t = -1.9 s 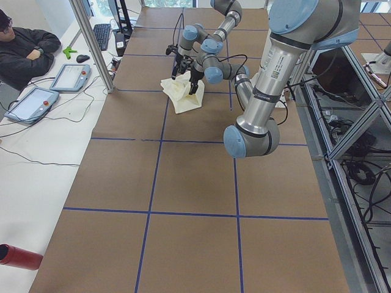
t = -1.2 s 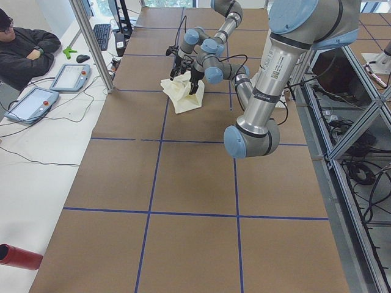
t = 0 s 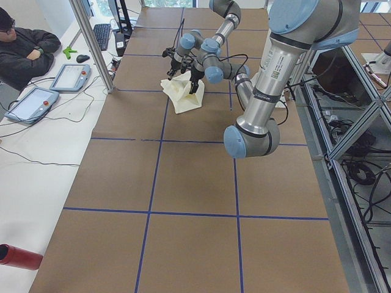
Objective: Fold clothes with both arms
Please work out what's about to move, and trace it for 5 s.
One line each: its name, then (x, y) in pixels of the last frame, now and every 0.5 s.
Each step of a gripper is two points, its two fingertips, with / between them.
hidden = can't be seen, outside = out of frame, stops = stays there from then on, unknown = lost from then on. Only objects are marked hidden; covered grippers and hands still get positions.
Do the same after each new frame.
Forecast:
robot's left gripper: (191, 94)/(191, 82) (191, 93)/(191, 82) (191, 94)/(192, 82) (191, 94)/(191, 82) (189, 94)/(188, 84) (190, 91)/(189, 81) (190, 89)/(189, 82) (189, 90)/(188, 85) (189, 89)/(188, 87) (189, 90)/(189, 90) (205, 93)/(205, 93)
robot's right gripper: (170, 80)/(170, 80) (166, 81)/(166, 81) (164, 81)/(165, 80) (157, 77)/(161, 72) (155, 65)/(161, 60) (157, 60)/(162, 55) stops

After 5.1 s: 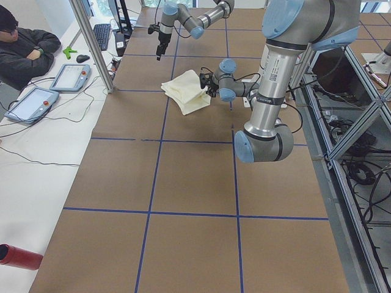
robot's left gripper: (207, 93)/(207, 93) (213, 99)/(213, 99) (216, 93)/(215, 83) (214, 90)/(211, 77) (210, 93)/(206, 81) (209, 100)/(206, 89) (209, 100)/(206, 88) (201, 94)/(202, 82) (184, 101)/(189, 90) (165, 133)/(177, 122) (173, 173)/(182, 157)
robot's right gripper: (159, 61)/(163, 55) (159, 61)/(163, 55) (159, 61)/(163, 55) (159, 61)/(163, 55) (159, 61)/(163, 55) (159, 61)/(163, 55) (159, 61)/(164, 55) (161, 59)/(165, 53) (166, 37)/(167, 30) (182, 12)/(180, 7) (202, 12)/(200, 7)

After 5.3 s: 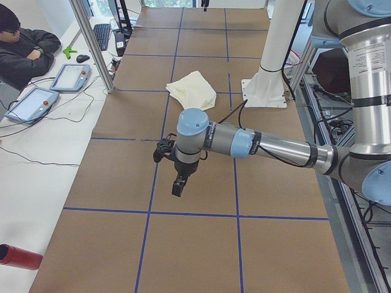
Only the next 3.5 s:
robot's left gripper: (178, 194)/(187, 176) (173, 199)/(183, 180) (195, 208)/(201, 187) (198, 207)/(204, 185) (201, 211)/(206, 189) (198, 209)/(203, 187) stops

